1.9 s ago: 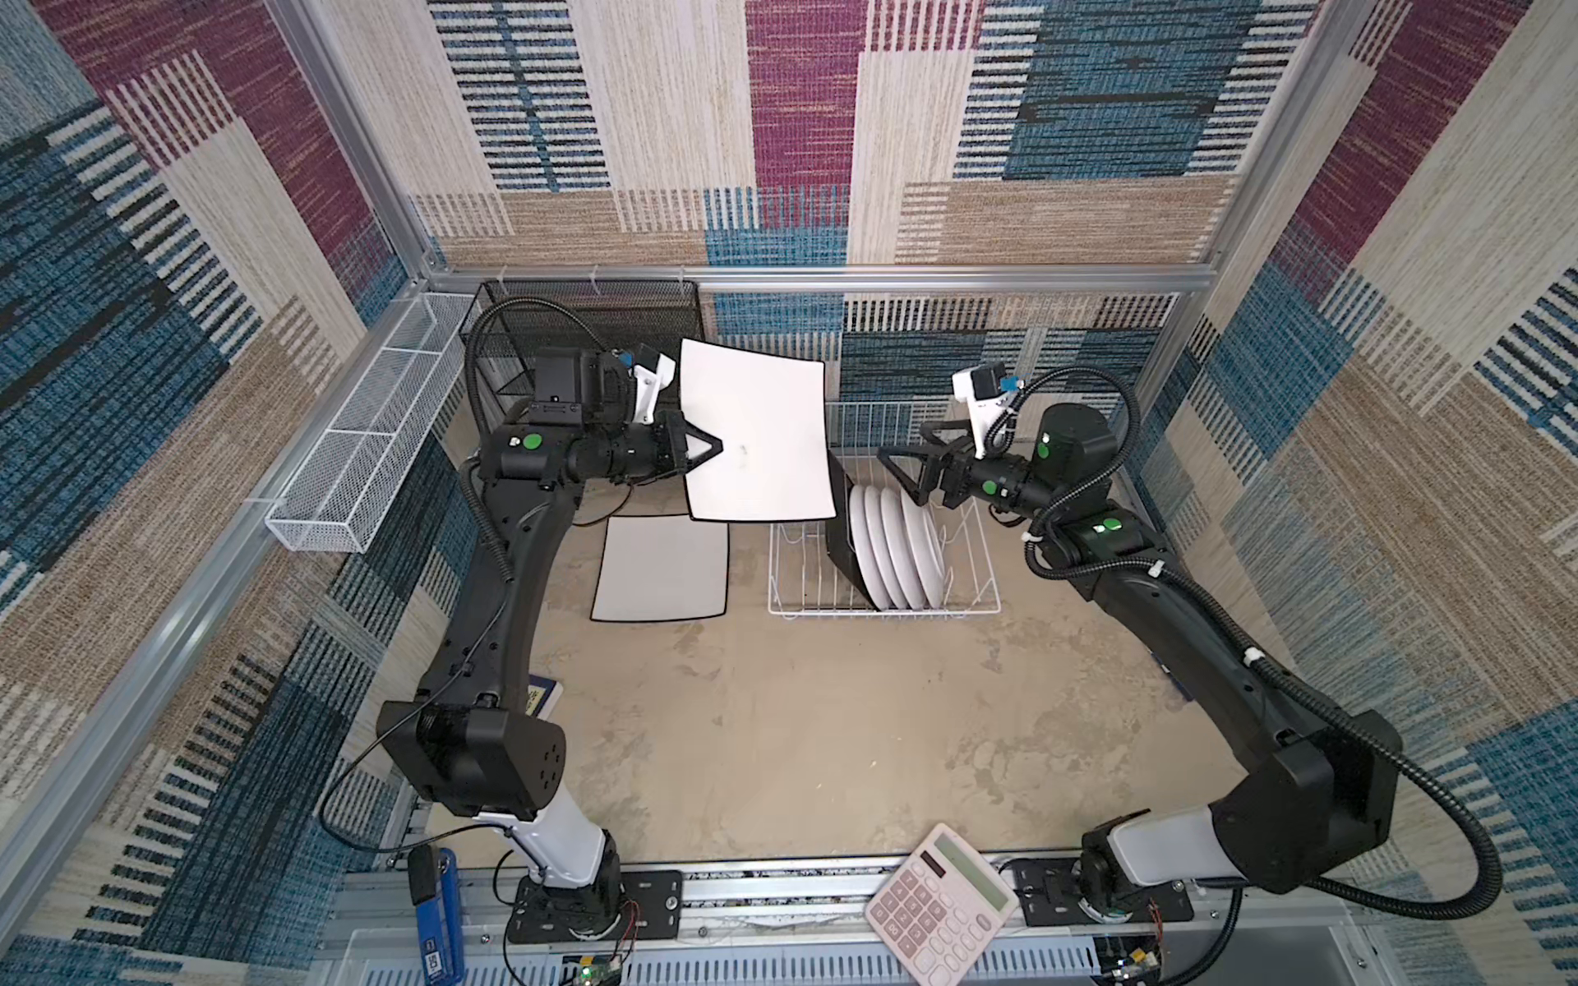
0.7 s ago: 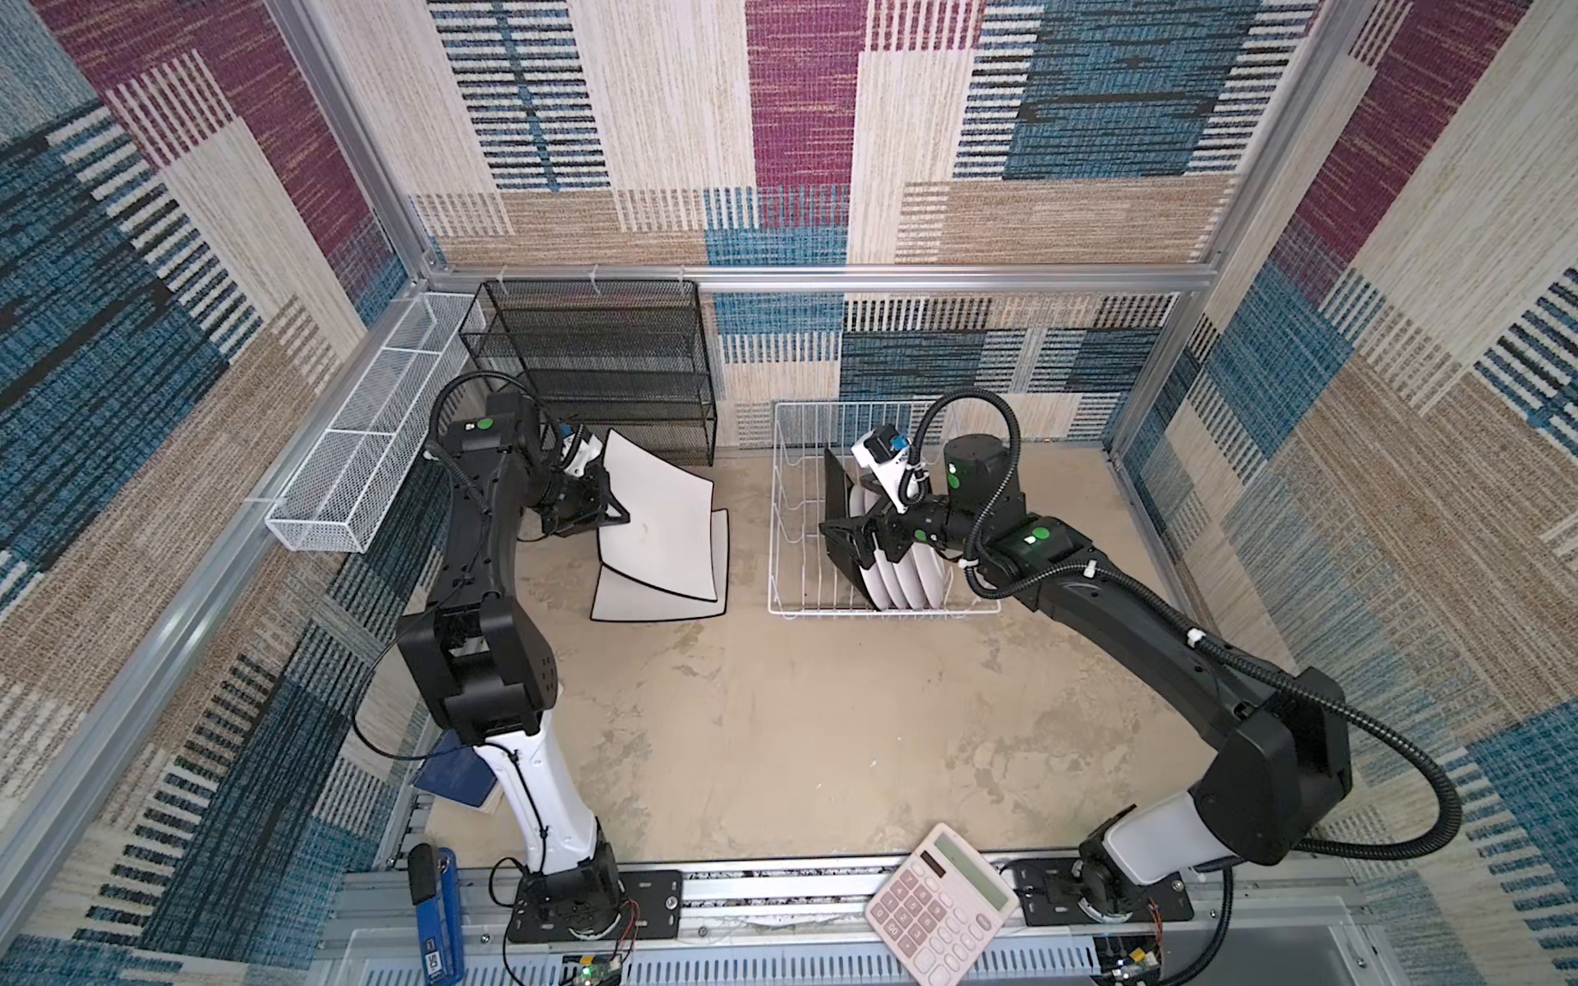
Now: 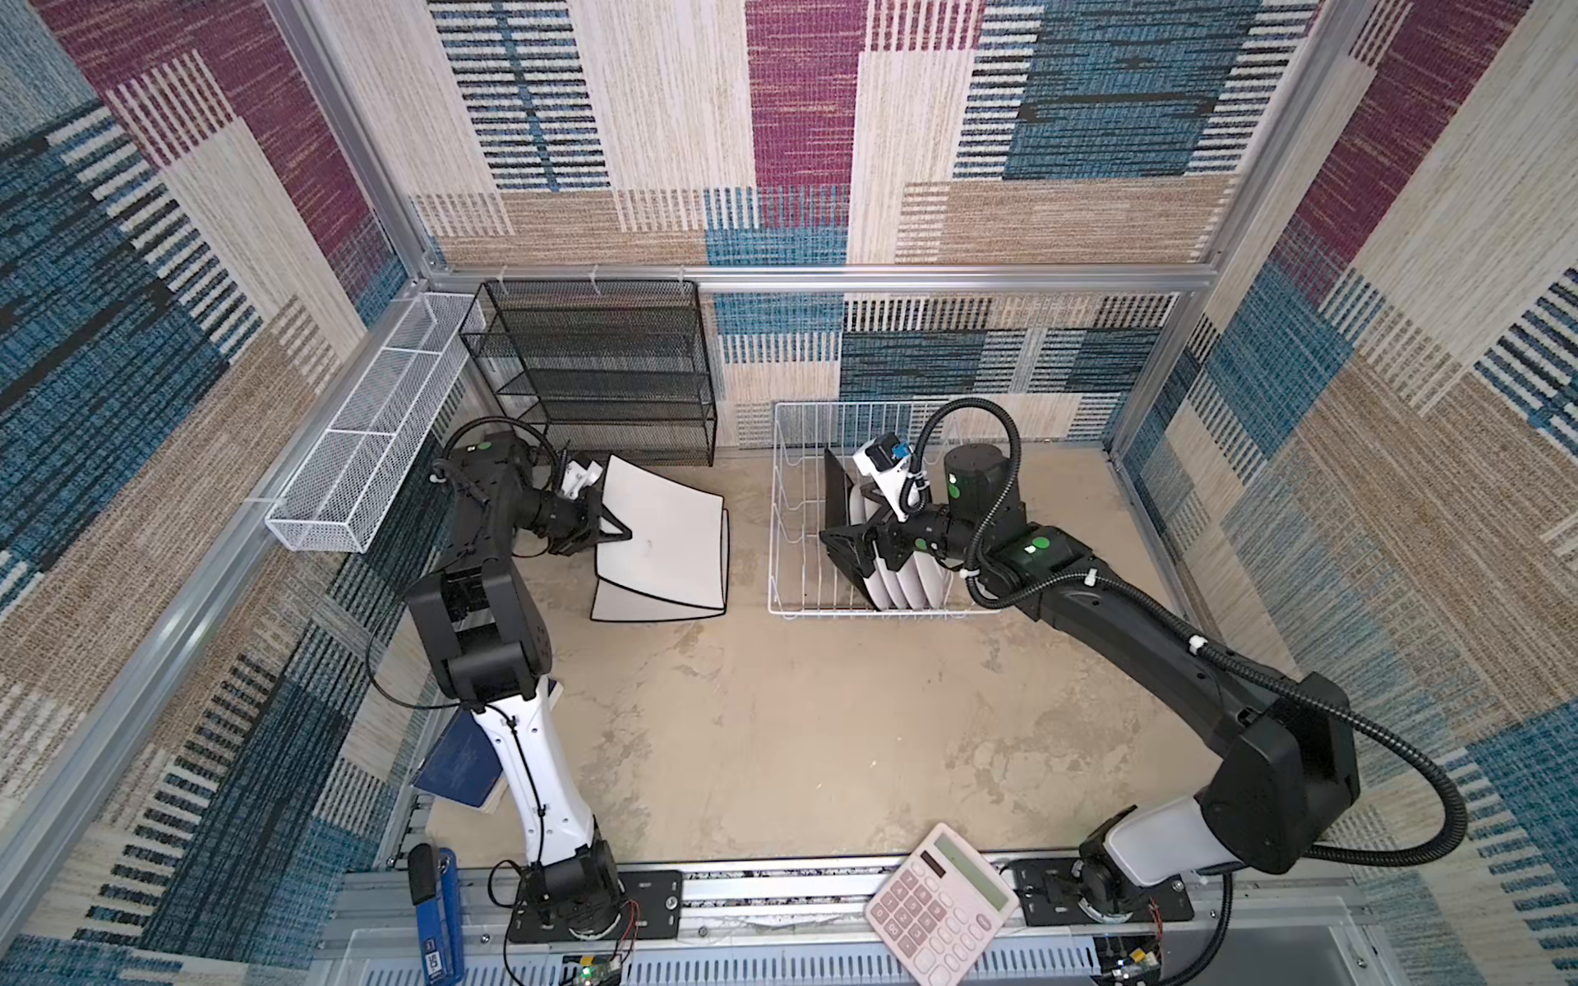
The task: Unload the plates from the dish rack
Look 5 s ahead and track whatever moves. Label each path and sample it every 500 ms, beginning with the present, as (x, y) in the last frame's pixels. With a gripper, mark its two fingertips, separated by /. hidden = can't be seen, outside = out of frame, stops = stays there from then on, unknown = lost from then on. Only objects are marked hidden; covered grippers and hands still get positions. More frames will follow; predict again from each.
robot's left gripper: (626, 538)/(630, 535) (621, 547)/(625, 544) (620, 555)/(623, 551) (609, 567)/(617, 559) (602, 571)/(614, 558) (594, 573)/(609, 560) (585, 570)/(603, 556) (603, 509)/(623, 500) (643, 504)/(666, 501) (697, 494)/(724, 497) (781, 495)/(812, 498)
robot's right gripper: (821, 535)/(860, 492) (818, 532)/(857, 489) (812, 528)/(851, 485) (806, 526)/(845, 484) (805, 527)/(844, 486) (805, 525)/(844, 484) (806, 523)/(846, 482) (814, 516)/(858, 476) (825, 514)/(871, 473) (845, 495)/(900, 459) (893, 467)/(953, 442)

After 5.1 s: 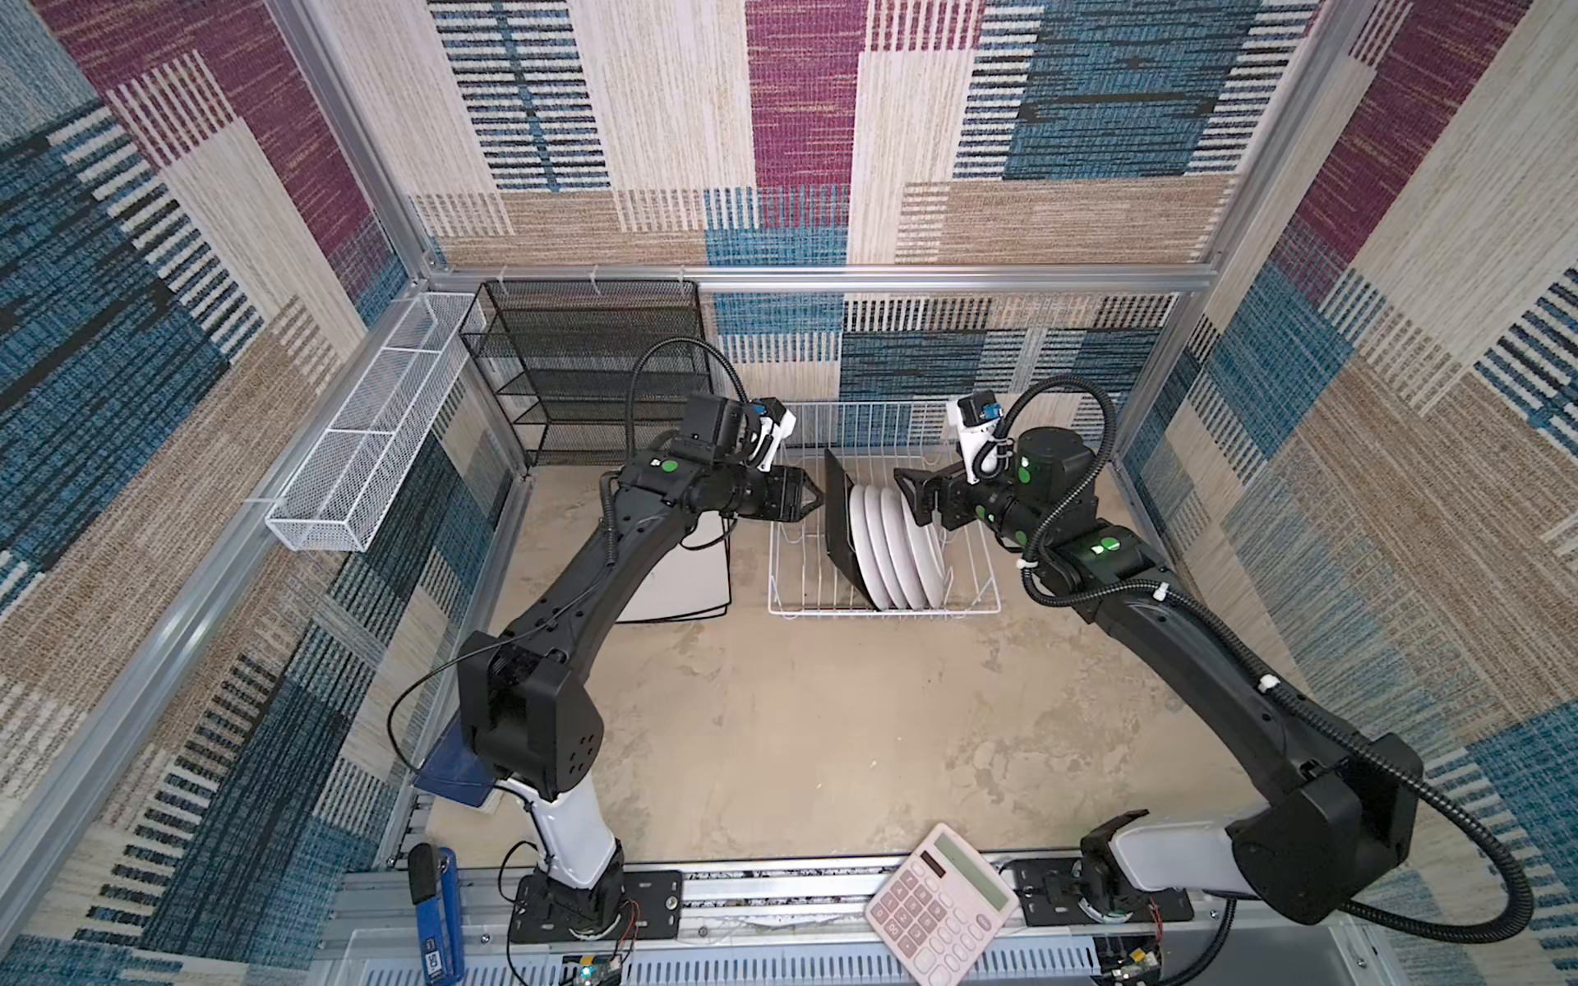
robot's left gripper: (791, 497)/(822, 499) (818, 499)/(842, 498) (829, 509)/(848, 507) (842, 508)/(850, 506) (848, 507)/(852, 506) (843, 507)/(847, 505) (849, 508)/(853, 506) (853, 505)/(857, 503) (849, 484)/(853, 482) (843, 490)/(847, 488) (831, 483)/(836, 482)

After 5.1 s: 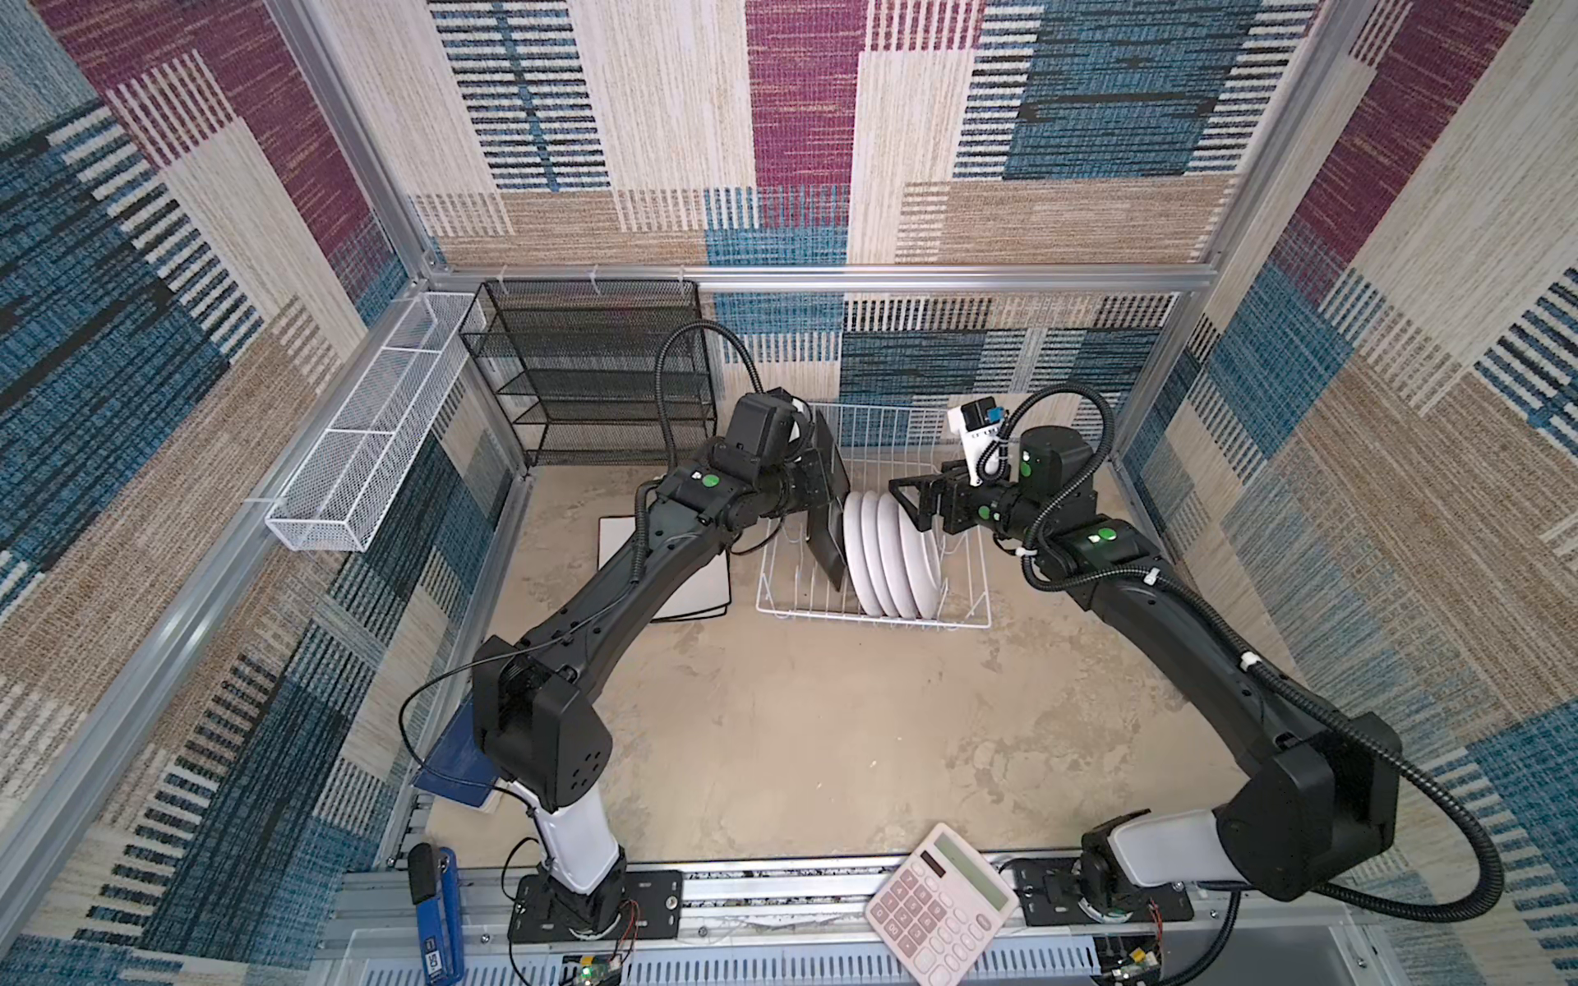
black square plate: (828, 498) (811, 486) (799, 456) (801, 473) (816, 482) (826, 491) (826, 484) (830, 476) (847, 464) stops
robot's left gripper: (826, 478)/(831, 477) (811, 467)/(815, 466) (806, 451)/(810, 453) (799, 485)/(802, 489) (817, 522)/(818, 527) (827, 529)/(827, 534) (828, 524)/(828, 528) (825, 506)/(830, 532) (809, 468)/(836, 533) (716, 405)/(774, 445) (746, 436)/(780, 434)
robot's right gripper: (891, 485)/(941, 468) (886, 466)/(931, 461) (897, 431)/(923, 451) (891, 420)/(908, 448) (869, 437)/(890, 465) (856, 475)/(871, 489) (858, 485)/(863, 491) (861, 480)/(865, 484) (886, 459)/(889, 463) stops

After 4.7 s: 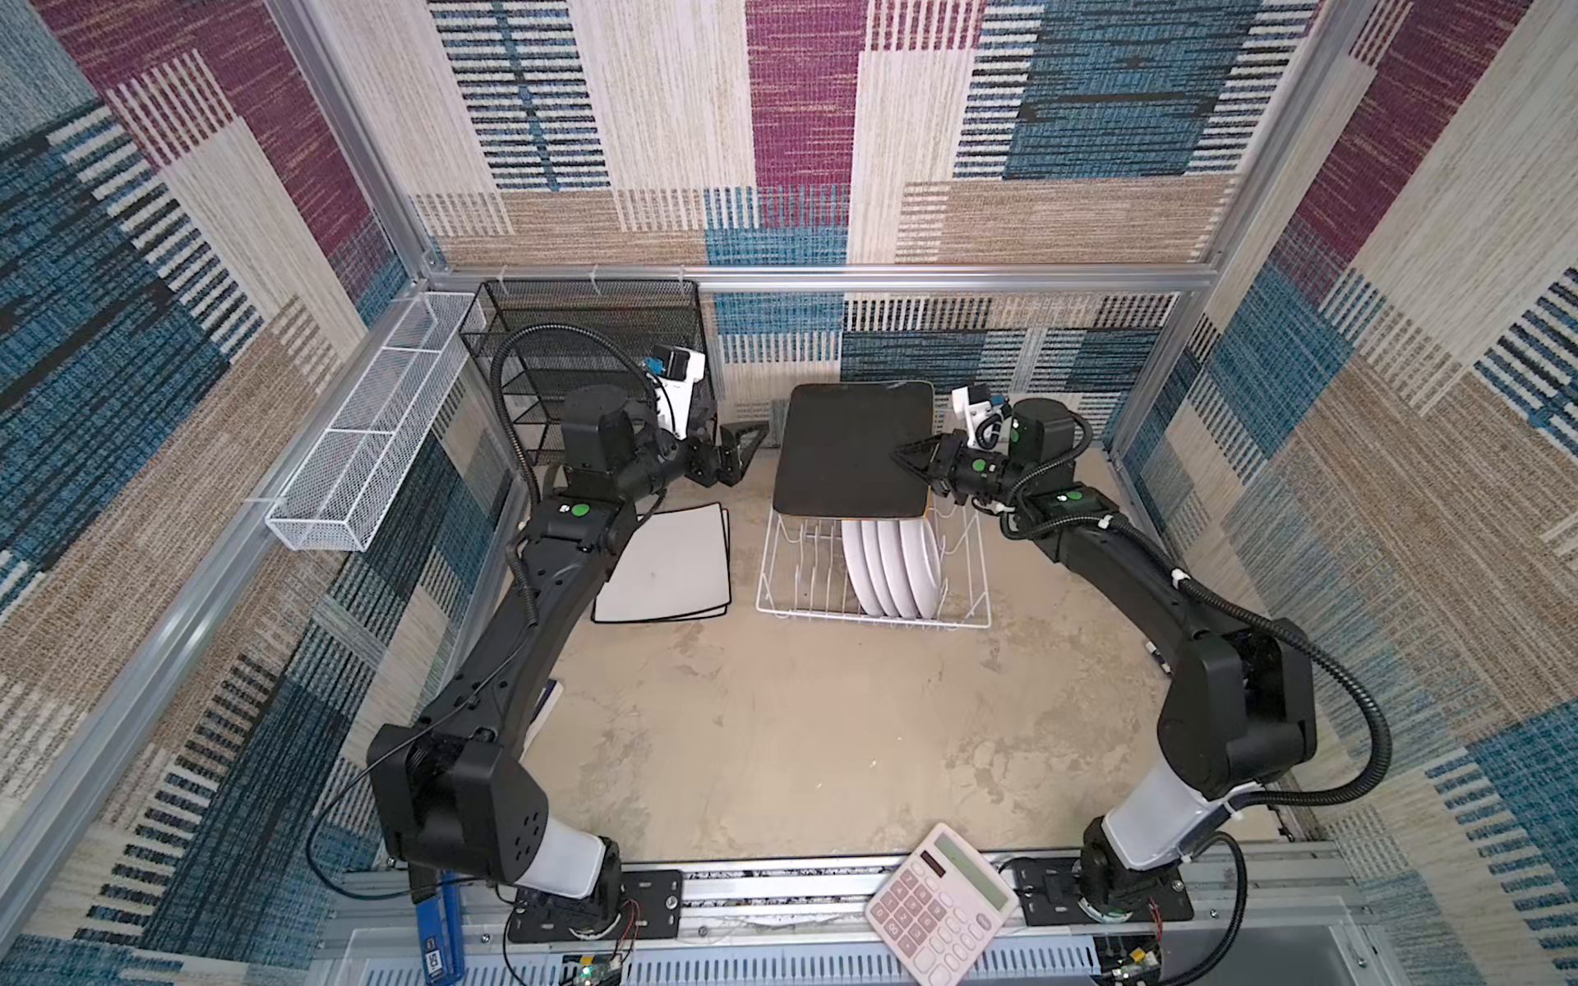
black square plate: (853, 451) (850, 455) (842, 459) (834, 461) (837, 457) (830, 453) (796, 445) (718, 448) (669, 492) (657, 519) (655, 536)
robot's left gripper: (717, 407)/(767, 426) (764, 449)/(791, 442) (791, 473)/(810, 463) (804, 478)/(814, 470) (810, 470)/(812, 467) (807, 466)/(809, 463) (763, 441)/(768, 438) (690, 452)/(697, 450) (634, 498)/(642, 495) (630, 525)/(636, 522) (631, 541)/(636, 538)
robot's right gripper: (891, 450)/(894, 455) (887, 452)/(890, 455) (880, 455)/(882, 458) (870, 457)/(872, 460) (870, 458)/(872, 461) (868, 444)/(881, 457) (874, 442)/(910, 442) (834, 496)/(878, 462) (817, 517)/(860, 479) stops

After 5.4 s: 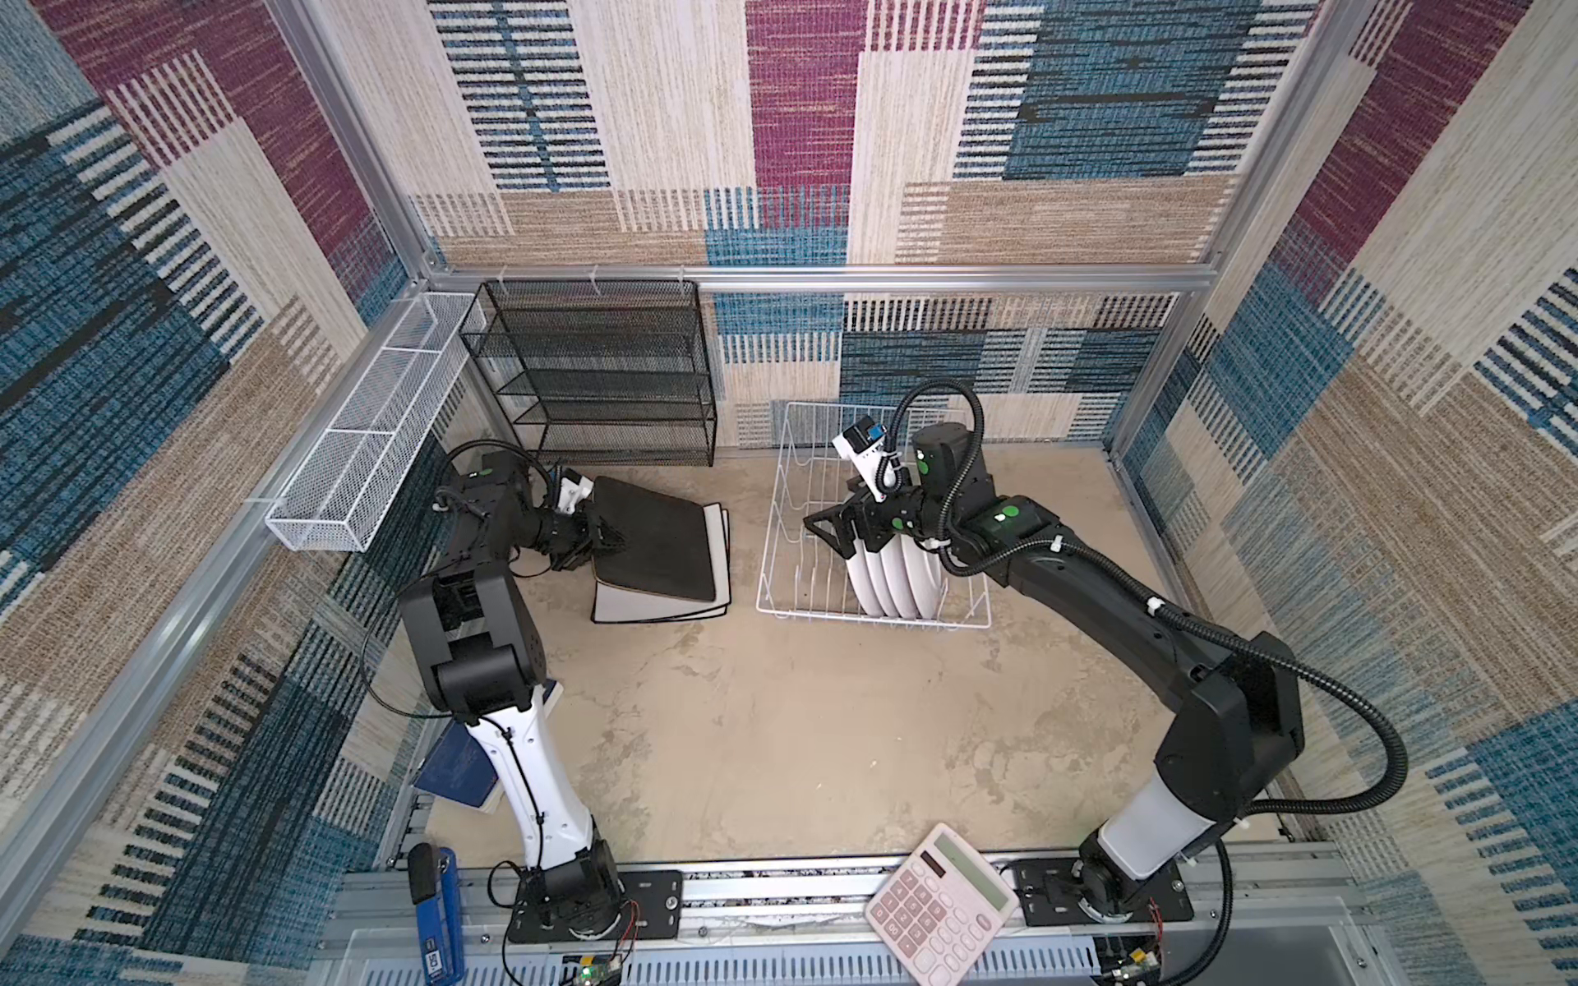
robot's left gripper: (626, 548)/(631, 543) (627, 554)/(631, 550) (624, 562)/(629, 556) (615, 579)/(627, 566) (602, 582)/(621, 565) (589, 571)/(612, 553) (616, 548)/(642, 534) (701, 529)/(732, 529) (793, 522)/(823, 520) (832, 526)/(853, 522) (853, 536)/(863, 534)
robot's right gripper: (806, 522)/(847, 486) (806, 523)/(847, 488) (808, 526)/(849, 491) (809, 528)/(850, 492) (809, 528)/(850, 492) (815, 525)/(859, 489) (846, 529)/(896, 494) (871, 520)/(926, 490) (891, 522)/(945, 502) stops

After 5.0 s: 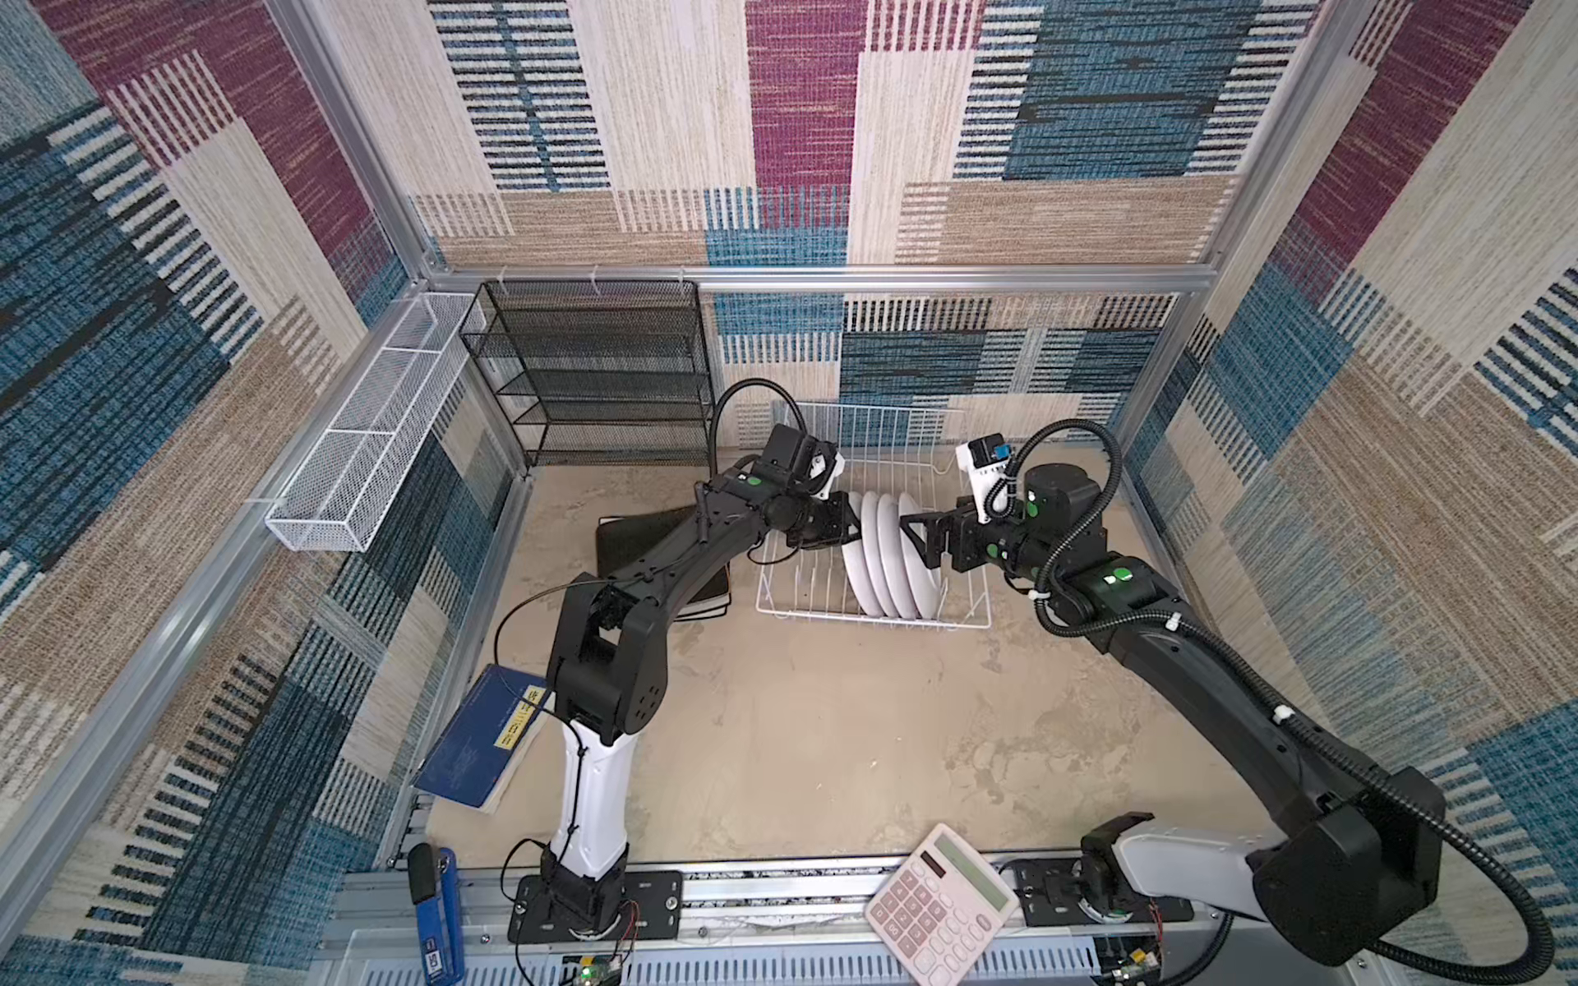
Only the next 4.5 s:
white round plate: (860, 552) (862, 552) (867, 549) (878, 544) (882, 541) (875, 531) (865, 518) (849, 498) (816, 461) (807, 454)
robot's left gripper: (852, 535)/(863, 533) (863, 543)/(869, 542) (873, 541)/(877, 540) (889, 533)/(892, 531) (890, 531)/(894, 529) (885, 514)/(889, 512) (866, 509)/(870, 507) (848, 490)/(852, 488) (816, 461)/(820, 460) (803, 470)/(807, 473)
robot's right gripper: (903, 520)/(957, 503) (901, 515)/(955, 498) (908, 511)/(961, 495) (910, 504)/(963, 488) (912, 502)/(965, 487) (914, 497)/(967, 482) (914, 495)/(968, 481) (914, 490)/(966, 478) (902, 477)/(950, 474) (906, 426)/(942, 438)

